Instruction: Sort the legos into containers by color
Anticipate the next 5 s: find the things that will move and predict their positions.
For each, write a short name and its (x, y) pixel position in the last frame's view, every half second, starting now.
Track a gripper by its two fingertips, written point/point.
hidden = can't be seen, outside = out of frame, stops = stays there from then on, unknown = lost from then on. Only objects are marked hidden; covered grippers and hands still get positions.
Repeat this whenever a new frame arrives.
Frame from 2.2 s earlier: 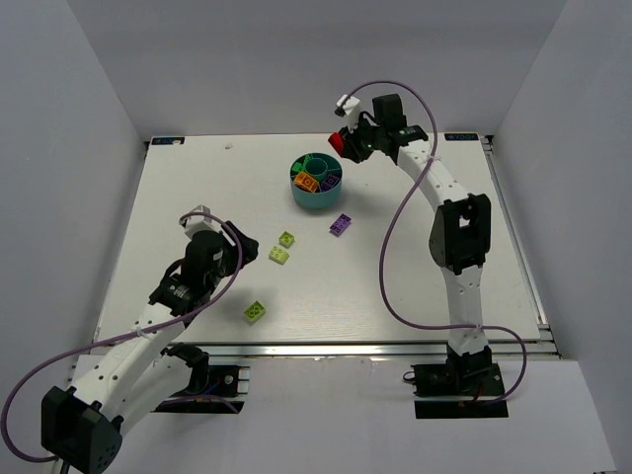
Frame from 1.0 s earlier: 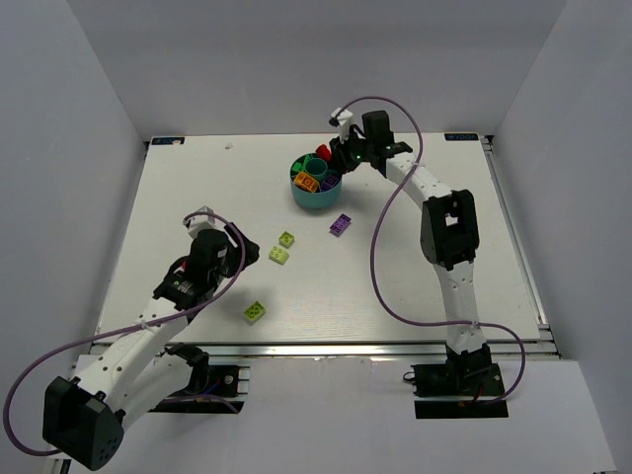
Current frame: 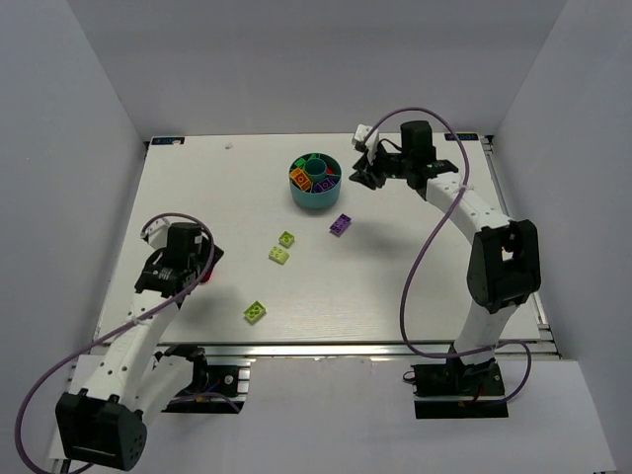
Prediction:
rounded red lego piece: (204, 274) (204, 274) (204, 274) (209, 263) (223, 242) (271, 226) (300, 227) (284, 230) (279, 229) (282, 228) (284, 228)
robot's left gripper: (199, 270)/(216, 251) (192, 277)/(214, 264) (191, 275)/(214, 269) (195, 270)/(213, 267) (217, 235)/(234, 231) (277, 227)/(286, 227) (304, 234)/(308, 233) (269, 228)/(286, 235) (266, 229)/(283, 236) (271, 229)/(287, 235) (272, 228)/(288, 234)
robot's right gripper: (349, 177)/(353, 168) (352, 220)/(356, 194) (352, 219)/(358, 194) (353, 217)/(359, 193) (343, 222)/(347, 210) (324, 226)/(323, 209) (327, 225)/(321, 192) (310, 188)/(316, 180) (285, 213)/(299, 213) (275, 220)/(290, 220) (275, 227)/(285, 225)

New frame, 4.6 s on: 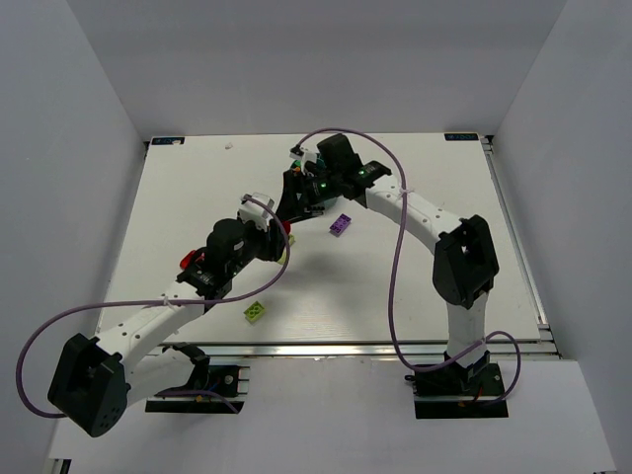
rounded red lego piece: (283, 228) (284, 228) (284, 228) (303, 203) (336, 153) (339, 141) (336, 149) (334, 156) (331, 162) stops
robot's left gripper: (271, 228)/(288, 235) (272, 228)/(289, 235) (269, 228)/(287, 234) (247, 225)/(278, 228) (224, 244)/(253, 232) (221, 249)/(248, 234) (220, 249)/(247, 232) (218, 251)/(245, 234) (216, 250)/(239, 232) (206, 251)/(215, 235) (193, 271)/(214, 248)
robot's right gripper: (273, 221)/(288, 221) (275, 227)/(284, 226) (275, 228)/(282, 226) (299, 201)/(306, 198) (346, 142)/(356, 139) (340, 144)/(349, 142) (334, 146)/(343, 144) (332, 157)/(341, 155) (326, 162)/(346, 158) (347, 155)/(353, 149) (347, 190)/(354, 178)

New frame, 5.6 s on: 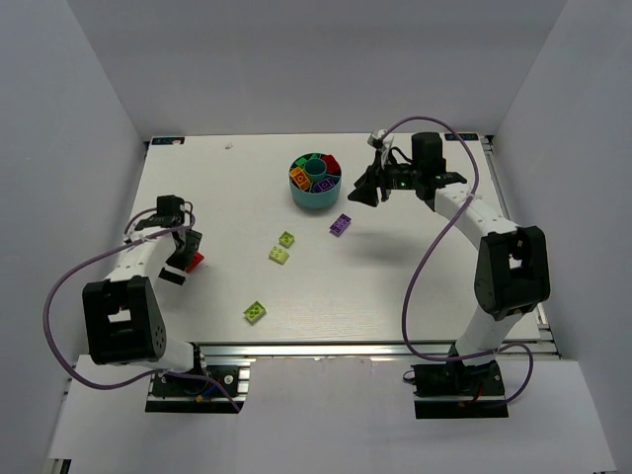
red lego brick: (193, 262) (193, 262) (195, 252) (207, 245) (238, 232) (286, 215) (298, 215) (304, 215) (309, 208) (336, 168) (335, 154)
robot's left gripper: (182, 279)/(194, 251) (184, 272)/(186, 245) (188, 261)/(186, 245) (194, 255)/(195, 244) (239, 214)/(244, 205) (283, 209)/(288, 203) (294, 209)/(300, 203) (298, 207)/(304, 201) (293, 202)/(308, 189) (254, 190)/(272, 175) (244, 223)/(261, 205)
robot's right gripper: (348, 196)/(354, 184) (351, 199)/(357, 188) (354, 198)/(361, 187) (354, 204)/(360, 193) (339, 216)/(343, 205) (318, 214)/(325, 203) (301, 215)/(312, 204) (300, 212)/(311, 203) (302, 210)/(306, 207) (339, 167)/(344, 163) (333, 151)/(338, 149)

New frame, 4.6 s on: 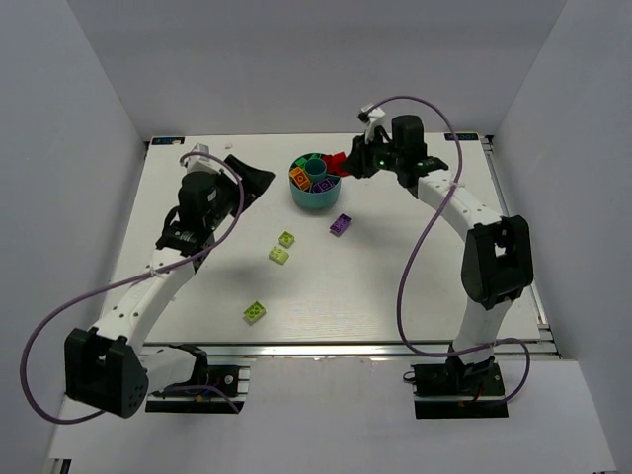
rounded red lego piece: (331, 164) (331, 164) (331, 164) (332, 168) (334, 173) (333, 175) (332, 177) (332, 178) (330, 179) stops
red lego brick: (339, 164) (335, 153) (331, 144) (329, 146) (330, 153) (330, 151) (330, 149) (331, 155) (331, 157) (332, 163) (333, 164)
robot's left gripper: (254, 191)/(272, 175) (244, 223)/(261, 205) (242, 230)/(259, 212) (242, 231)/(259, 213) (242, 233)/(259, 215) stops
robot's right gripper: (339, 166)/(344, 163) (333, 151)/(338, 149) (329, 133)/(334, 131) (328, 144)/(333, 142) (330, 154)/(335, 153) (331, 152)/(336, 150) (330, 153)/(334, 148) (331, 158)/(335, 154) (331, 163)/(335, 158) (332, 167)/(336, 162) (331, 171)/(340, 161)

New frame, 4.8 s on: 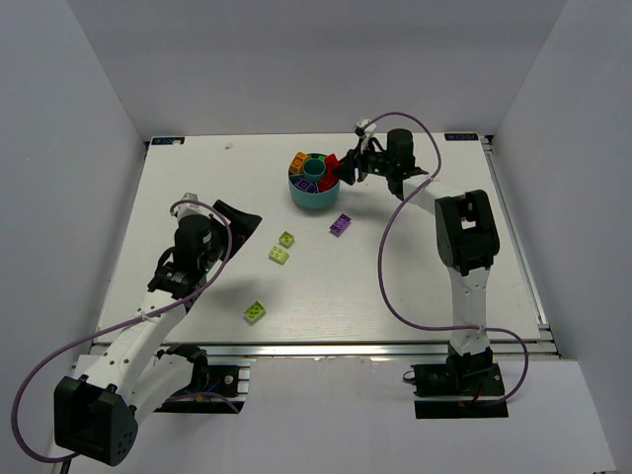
robot's left gripper: (242, 237)/(259, 218) (242, 236)/(259, 217) (242, 236)/(259, 217) (242, 238)/(259, 220) (242, 238)/(259, 219) (242, 238)/(259, 219) (242, 239)/(259, 220) (242, 239)/(259, 220) (242, 239)/(259, 220) (237, 240)/(255, 220) (227, 244)/(230, 241)
robot's right gripper: (331, 171)/(339, 162) (333, 169)/(339, 162) (335, 166)/(338, 163) (335, 165)/(338, 161) (335, 159)/(338, 155) (336, 159)/(338, 155) (336, 162)/(338, 159) (334, 167)/(341, 158) (334, 168)/(342, 158) (347, 162)/(362, 138) (361, 241)/(348, 216)

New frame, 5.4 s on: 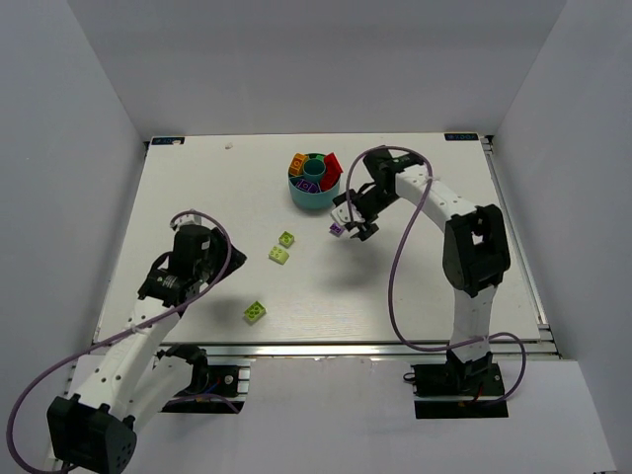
purple lego brick: (340, 225) hidden hidden hidden hidden (311, 183) (302, 177) (299, 180) (298, 182) (298, 183) hidden
robot's right gripper: (350, 238)/(334, 216) (344, 236)/(328, 216) (342, 235)/(327, 217) (342, 233)/(331, 220) (334, 230)/(329, 222) (305, 180)/(310, 171) (293, 178)/(300, 170) (299, 181)/(305, 172) (298, 182)/(305, 172) (297, 184)/(305, 172) (297, 223)/(289, 196)

